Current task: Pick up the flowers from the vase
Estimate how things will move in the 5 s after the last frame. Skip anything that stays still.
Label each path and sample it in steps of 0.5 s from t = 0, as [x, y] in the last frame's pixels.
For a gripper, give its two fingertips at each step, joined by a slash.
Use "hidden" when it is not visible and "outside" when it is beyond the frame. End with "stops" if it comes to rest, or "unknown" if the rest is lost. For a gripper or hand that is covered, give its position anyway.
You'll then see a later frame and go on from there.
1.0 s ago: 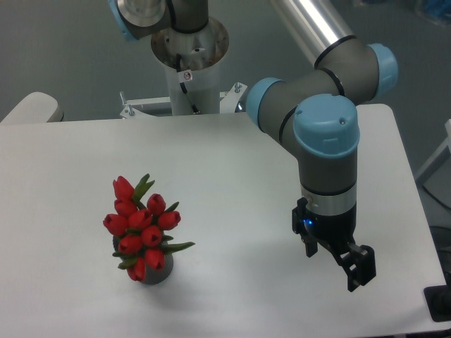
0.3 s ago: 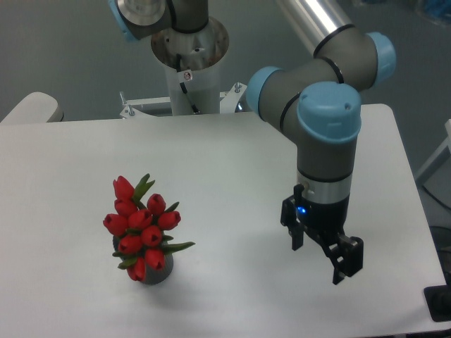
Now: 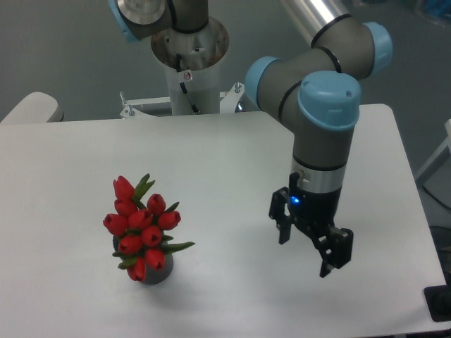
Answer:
gripper: [324, 272]/[286, 242] [295, 261]/[258, 231] [261, 254]/[224, 224] [239, 243]/[203, 211] [215, 238]/[183, 206] [196, 235]/[165, 202] [182, 235]/[153, 200] [168, 238]/[141, 202] [160, 246]/[134, 209] [152, 250]/[127, 213] [147, 250]/[125, 216]

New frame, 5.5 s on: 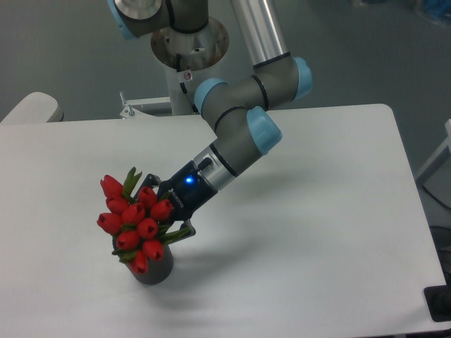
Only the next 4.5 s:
red tulip bouquet: [139, 223] [138, 221] [138, 215] [145, 203] [151, 187] [164, 167] [193, 151] [265, 178] [327, 224] [351, 248]
gripper: [141, 246]/[128, 225] [138, 242]/[130, 228] [138, 236]/[131, 225] [143, 224]/[134, 213] [148, 214]/[138, 202] [155, 199]/[143, 187] [179, 181]/[166, 171] [254, 199]/[241, 191] [323, 256]/[309, 249] [344, 272]/[330, 265]

